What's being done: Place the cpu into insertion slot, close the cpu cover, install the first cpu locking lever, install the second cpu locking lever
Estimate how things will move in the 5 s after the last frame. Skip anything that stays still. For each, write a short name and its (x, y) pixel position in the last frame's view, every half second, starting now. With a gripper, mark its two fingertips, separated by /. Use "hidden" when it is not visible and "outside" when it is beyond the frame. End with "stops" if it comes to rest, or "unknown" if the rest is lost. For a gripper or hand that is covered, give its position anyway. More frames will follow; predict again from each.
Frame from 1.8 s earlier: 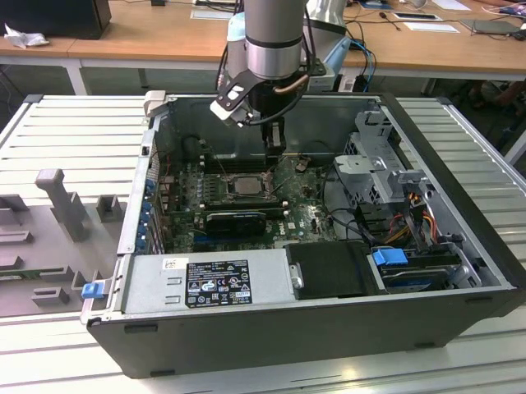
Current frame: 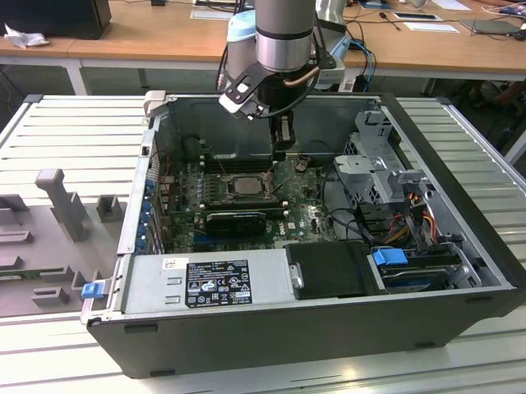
gripper: (279, 161)/(279, 161) (284, 160)/(284, 160) (289, 160)/(289, 160) (293, 160)/(293, 160) (298, 160)/(297, 160) (298, 161)/(298, 160) (300, 161)/(300, 161) (300, 165)/(300, 165) (299, 168)/(299, 168) (295, 168)/(295, 168) (292, 168)/(292, 168)

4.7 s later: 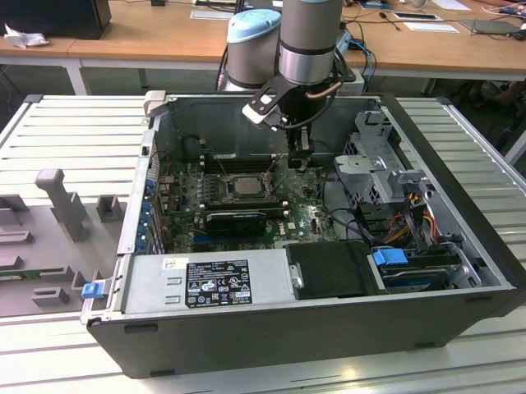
metal CPU socket cover: (277, 173) (273, 172) (269, 172) (263, 174) (251, 184) stops
gripper: (294, 168)/(294, 168) (290, 168)/(290, 168) (286, 168)/(286, 168) (276, 169)/(276, 168) (264, 171)/(264, 171) (262, 175)/(262, 175) (254, 176)/(254, 176) (250, 177)/(250, 176) (248, 177)/(248, 176) stops

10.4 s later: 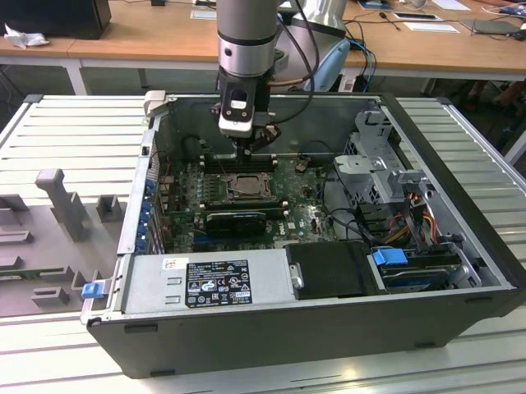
gripper: (244, 163)/(244, 163) (244, 163)/(243, 163) (243, 163)/(243, 162) (243, 163)/(243, 162) (242, 163)/(242, 162) (242, 163)/(242, 163) (241, 163)/(241, 163) (241, 163)/(241, 163) (235, 164)/(235, 164) (235, 164)/(234, 164) (226, 165)/(226, 165)

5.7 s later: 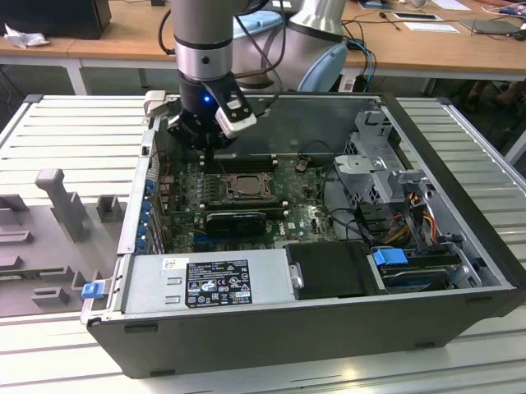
metal CPU locking lever: (219, 162) (220, 161) (222, 161) (224, 160) (231, 163) (239, 166) (243, 167) stops
gripper: (209, 165)/(209, 165) (206, 160)/(206, 160) (206, 157)/(206, 157) (216, 157)/(216, 157) (226, 157)/(225, 157) (236, 157)/(235, 157) (238, 155)/(237, 155) (241, 158)/(240, 158) (244, 162)/(244, 162) (247, 164)/(246, 164) (251, 166)/(250, 166)

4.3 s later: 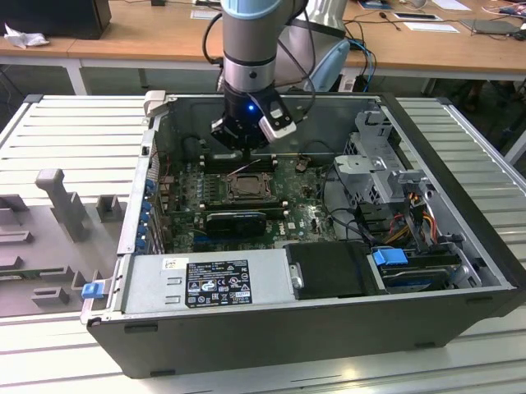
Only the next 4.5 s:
gripper: (246, 163)/(246, 163) (248, 165)/(248, 165) (252, 168)/(252, 168) (255, 169)/(254, 169) stops

